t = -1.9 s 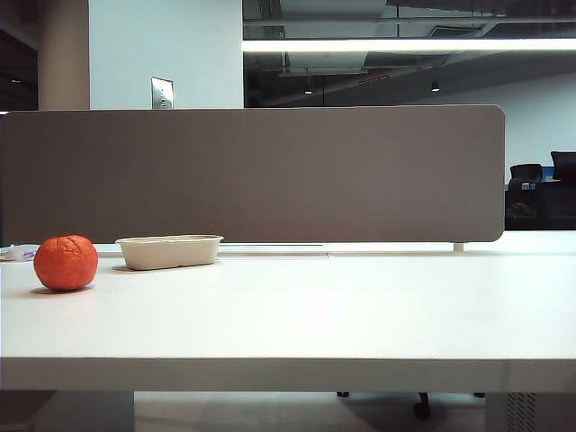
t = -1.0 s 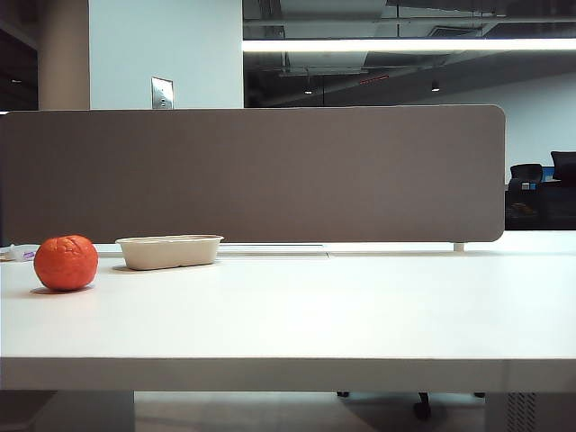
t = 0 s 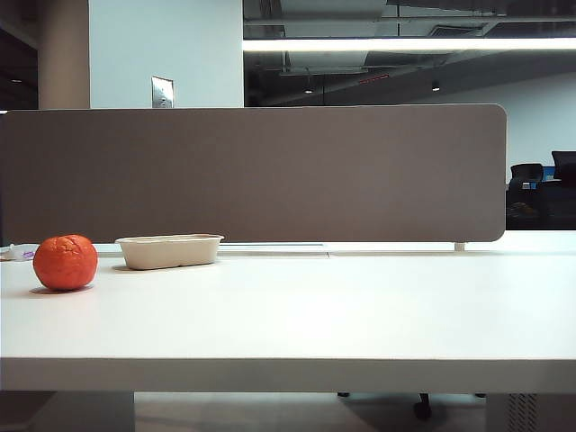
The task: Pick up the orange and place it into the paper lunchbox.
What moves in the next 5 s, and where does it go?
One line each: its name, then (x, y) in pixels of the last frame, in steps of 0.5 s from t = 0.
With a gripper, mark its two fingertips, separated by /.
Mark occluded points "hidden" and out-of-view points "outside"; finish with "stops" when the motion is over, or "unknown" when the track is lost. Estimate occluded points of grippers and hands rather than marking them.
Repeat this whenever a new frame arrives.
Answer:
orange: (66, 263) (66, 263) (66, 263) (72, 262) (136, 144) (156, 155) (164, 191) (168, 235) (169, 245) (172, 245) (174, 246)
robot's left gripper: outside (40, 157)/(99, 156) (48, 215)/(106, 217) (54, 253)/(97, 256) (113, 146)/(147, 143) (142, 150)/(172, 146) (151, 208)/(180, 205) (148, 222)/(185, 219) (153, 164)/(170, 163) (155, 128)/(155, 128) (85, 107)/(85, 106)

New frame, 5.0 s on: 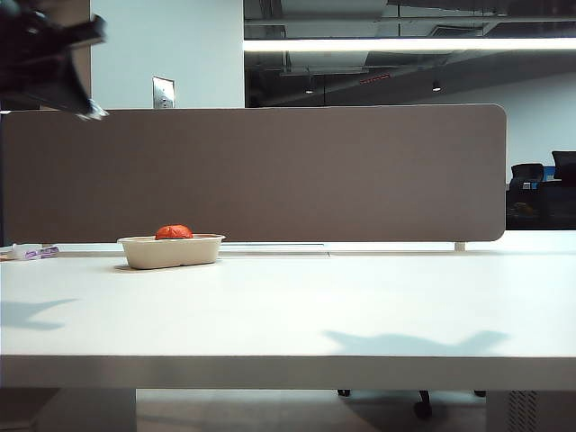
robot's left gripper: (89, 106)/(90, 106) outside outside outside outside outside outside stops
robot's right gripper: outside outside (450, 22)/(450, 22) (452, 28)/(452, 28) (452, 28)/(452, 28) (452, 28)/(452, 28) (452, 28)/(452, 28) (452, 28)/(452, 28) (523, 36)/(523, 36) outside outside

